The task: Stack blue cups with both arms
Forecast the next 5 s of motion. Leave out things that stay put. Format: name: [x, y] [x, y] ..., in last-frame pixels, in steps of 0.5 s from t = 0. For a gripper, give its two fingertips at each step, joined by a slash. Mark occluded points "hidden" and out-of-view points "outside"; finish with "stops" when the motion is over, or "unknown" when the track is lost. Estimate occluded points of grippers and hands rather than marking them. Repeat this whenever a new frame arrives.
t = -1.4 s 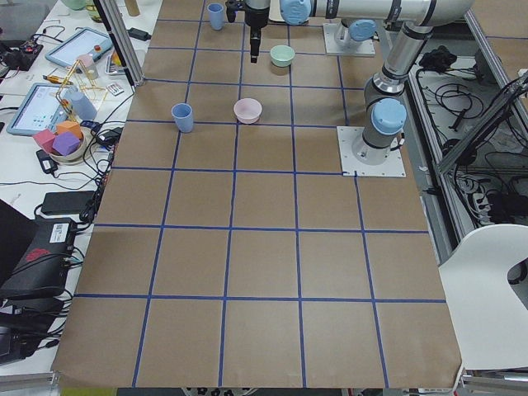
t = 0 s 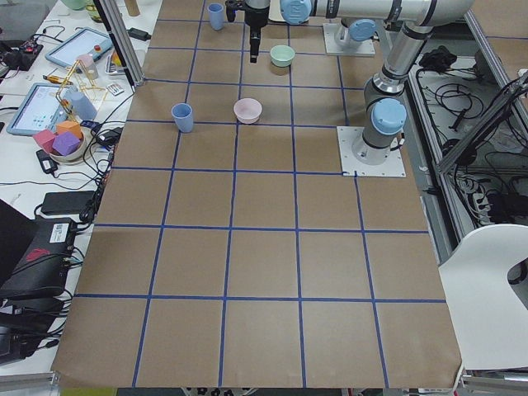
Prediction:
blue cup: [183, 118] [183, 118] [183, 118] [183, 118] [183, 118] [188, 107] [192, 96] [198, 84] [219, 72] [227, 73] [235, 74]
robot's left gripper: [253, 63]/[254, 48] [234, 63]/[235, 47] [189, 81]/[192, 65] [176, 106]/[180, 91] [179, 112]/[182, 100] [182, 111]/[184, 105] [187, 98]/[187, 97] [204, 68]/[204, 68] [225, 62]/[225, 61] [236, 66]/[236, 65] [237, 67]/[237, 65]
robot's right gripper: outside outside outside outside outside outside [215, 1]/outside [217, 7]/outside [219, 10]/[218, 1] [220, 14]/[219, 6] [221, 13]/[221, 11]

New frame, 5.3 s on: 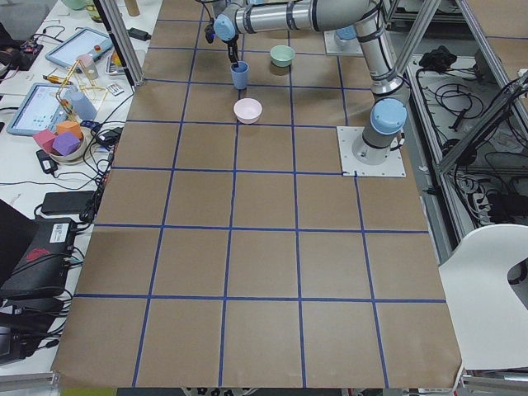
blue cup: hidden hidden hidden hidden hidden [237, 49] [238, 53] [238, 57] [239, 60] [239, 64] [239, 67]
robot's left gripper: [236, 68]/[236, 60] [224, 50]/[226, 36] [234, 37]/[236, 22] [246, 54]/[246, 39] [242, 60]/[242, 44] stops
robot's right gripper: [222, 10]/[222, 9] [226, 0]/outside outside [240, 11]/[240, 11] [240, 34]/[240, 34] [240, 45]/[241, 44] [241, 49]/[241, 48] [242, 52]/[242, 51] [241, 54]/[242, 48] [232, 38]/[235, 27] [236, 4]/outside

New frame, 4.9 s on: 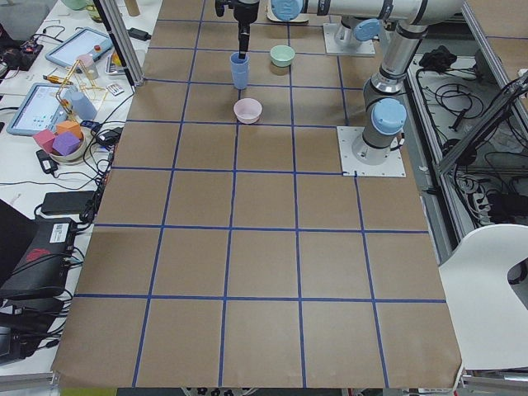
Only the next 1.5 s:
robot's right gripper: [233, 9]/outside outside outside outside

